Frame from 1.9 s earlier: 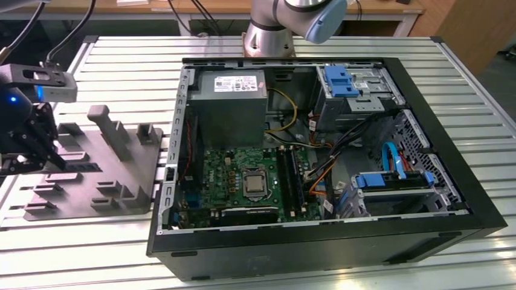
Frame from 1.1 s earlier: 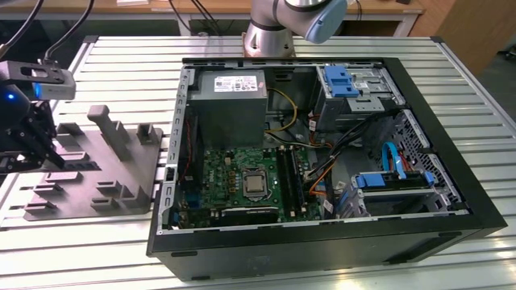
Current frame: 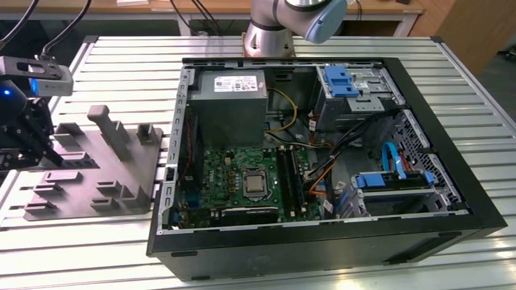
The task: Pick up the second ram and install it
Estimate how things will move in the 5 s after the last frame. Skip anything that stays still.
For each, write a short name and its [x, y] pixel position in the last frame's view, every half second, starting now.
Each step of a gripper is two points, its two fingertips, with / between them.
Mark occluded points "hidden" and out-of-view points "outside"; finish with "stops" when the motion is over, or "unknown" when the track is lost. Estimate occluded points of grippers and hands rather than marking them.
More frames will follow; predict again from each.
RAM stick: [58, 164] [57, 162] [56, 161] [55, 160] [54, 159] [53, 158] [51, 157] [50, 155] [48, 154] [46, 152] [45, 150]
gripper: [60, 169]/[60, 171] [59, 168]/[59, 170] [59, 167]/[58, 169] [58, 166]/[57, 168] [57, 165]/[56, 167] [55, 163]/[54, 165] [54, 162]/[53, 164] [52, 160]/[51, 162] [50, 159]/[49, 161] [48, 157]/[47, 159] [47, 156]/[46, 158]

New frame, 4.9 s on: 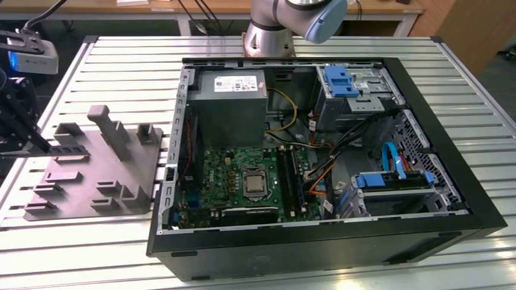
RAM stick: [45, 151] [44, 149] [43, 148] [42, 147] [41, 145] [39, 144] [38, 142] [36, 140] [35, 139] [31, 134] [28, 130]
gripper: [47, 156]/[46, 158] [46, 155]/[45, 157] [45, 153]/[44, 155] [44, 152]/[43, 154] [43, 151]/[42, 153] [42, 149]/[41, 152] [40, 148]/[39, 150] [39, 146]/[38, 149] [36, 144]/[35, 146] [32, 140]/[31, 142] [28, 136]/[27, 139]

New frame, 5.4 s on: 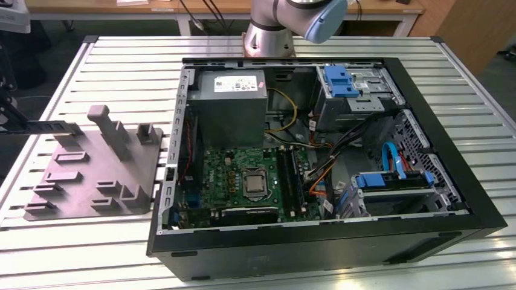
RAM stick: [25, 127] [22, 124] [18, 122] [14, 119] [12, 116] [9, 113] [6, 111] [4, 108] [3, 104] [1, 101] [0, 97]
gripper: [25, 134]/[24, 136] [22, 131]/[21, 134] [19, 129]/[18, 131] [16, 126]/[15, 128] [13, 123]/[12, 125] [10, 121]/[9, 123] [8, 118]/[6, 120] [4, 115]/[3, 117] [0, 111]/outside outside outside

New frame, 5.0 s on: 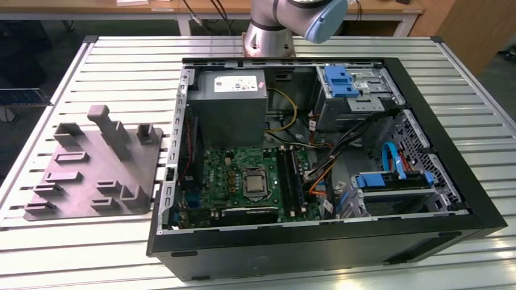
RAM stick: [0, 97] [0, 95] [0, 90] [0, 85] [0, 80] [0, 80] [2, 81] [6, 83] [15, 87] [24, 91] [32, 94]
gripper: outside outside outside outside outside outside outside [7, 91]/[5, 94] [18, 96]/[16, 99] [25, 100]/[24, 102] [38, 103]/[37, 105]

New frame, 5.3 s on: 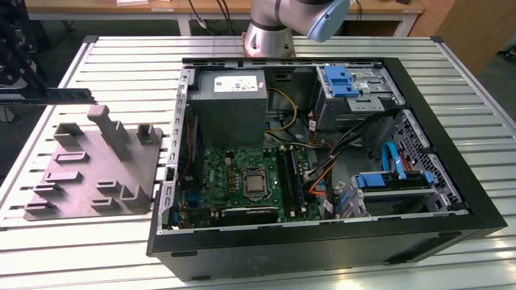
RAM stick: [38, 97] [43, 97] [51, 98] [60, 98] [67, 98] [74, 99] [82, 99] [90, 99] [96, 99] [103, 100] [109, 100]
gripper: [42, 103]/[41, 105] [48, 103]/[47, 106] [57, 104]/[56, 106] [67, 104]/[66, 107] [75, 104]/[74, 107] [81, 104]/[81, 107] [88, 104]/[87, 107] [96, 104]/[95, 107] [103, 105]/[102, 107] [109, 105]/[109, 107] [115, 105]/[114, 107]

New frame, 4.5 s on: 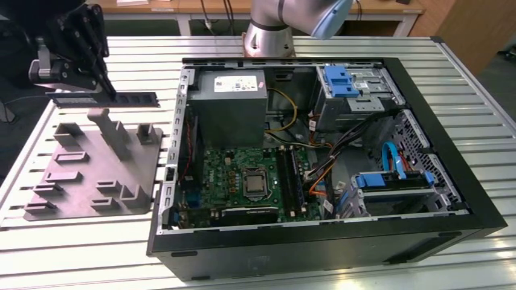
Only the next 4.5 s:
RAM stick: [103, 100] [109, 100] [115, 101] [122, 101] [128, 102] [134, 102] [142, 103] [153, 104] [167, 105] [182, 107]
gripper: [109, 105]/[109, 107] [115, 105]/[114, 107] [121, 106]/[120, 108] [127, 106]/[126, 108] [133, 106]/[133, 108] [140, 107]/[139, 109] [148, 107]/[147, 109] [158, 108]/[158, 110] [172, 109]/[171, 111] [188, 110]/[188, 112]

